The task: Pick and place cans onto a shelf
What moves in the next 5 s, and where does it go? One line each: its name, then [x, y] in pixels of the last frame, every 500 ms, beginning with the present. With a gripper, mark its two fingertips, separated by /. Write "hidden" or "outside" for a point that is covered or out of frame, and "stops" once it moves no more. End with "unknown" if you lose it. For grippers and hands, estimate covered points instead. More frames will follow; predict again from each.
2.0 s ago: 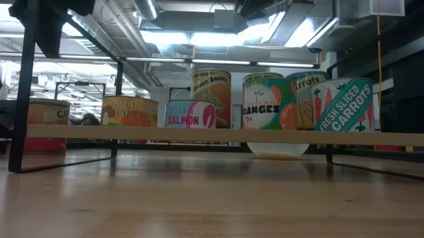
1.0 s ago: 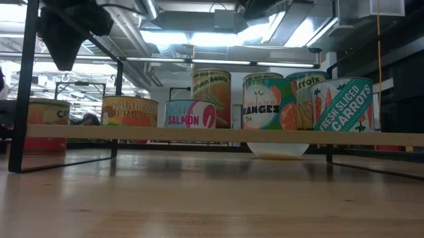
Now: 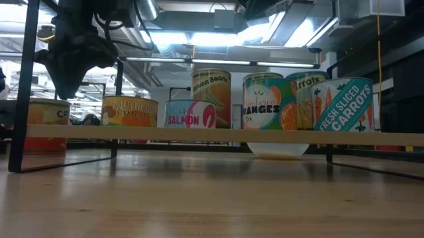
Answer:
corn can: [46, 128] [46, 128] [43, 128] [43, 128] [42, 128] [42, 128] [42, 128] [39, 128] [37, 128] [38, 123] [66, 92]
robot's left gripper: [66, 99]/[71, 98] [66, 102]/[71, 101] [64, 102]/[69, 101] [64, 94]/[69, 94] [56, 99]/[61, 99] [53, 98]/[57, 97] [55, 95]/[60, 94] [50, 102]/[54, 103] [48, 103]/[50, 103] [48, 101]/[48, 101] [65, 65]/[65, 65]
robot's right gripper: [252, 14]/[247, 18] [252, 14]/[247, 18] [252, 14]/[247, 18] [252, 15]/[247, 19] [253, 15]/[248, 19] [253, 15]/[248, 19] [253, 15]/[248, 19] [253, 15]/[248, 19] [253, 15]/[248, 19] [261, 8]/[256, 12] [256, 14]/[252, 17]

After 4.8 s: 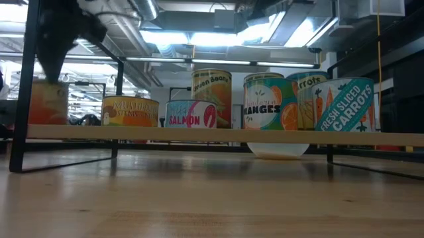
corn can: [46, 110] [95, 65] [148, 56] [162, 66] [153, 82] [151, 88] [148, 96] [147, 100] stops
robot's left gripper: [53, 85]/[53, 85] [95, 44]/[95, 44] [147, 29]/[147, 29] [159, 38]/[159, 38] [143, 56]/[143, 56] [140, 61]/[140, 61] [135, 72]/[135, 72] [138, 73]/[136, 73] [141, 74]/[134, 72] [148, 62]/[142, 60] outside
robot's right gripper: [261, 6]/[256, 10] [250, 13]/[247, 17] [246, 8]/[243, 12] stops

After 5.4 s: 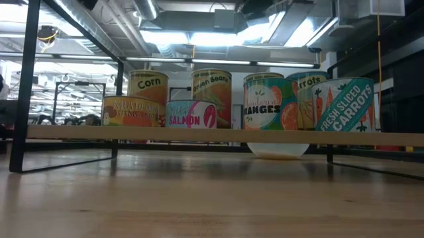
robot's left gripper: outside [96, 17]/[91, 14] [97, 39]/[93, 36] [102, 31]/[97, 28] [107, 50]/[103, 47] [107, 50]/[103, 47] [107, 50]/[103, 47] [107, 51]/[103, 48] stops
robot's right gripper: [247, 8]/[244, 12] [247, 8]/[243, 12] [246, 7]/[242, 11] [245, 6]/[242, 11] [245, 6]/[242, 11] outside outside outside [333, 2]/[328, 8] [345, 15]/[340, 20] [332, 46]/[328, 50]

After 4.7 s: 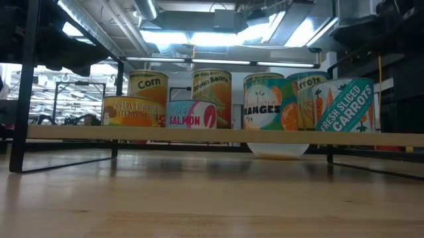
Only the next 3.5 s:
robot's right gripper: [338, 31]/[334, 36] [333, 45]/[329, 50] [330, 59]/[327, 62] [329, 63]/[327, 66] stops

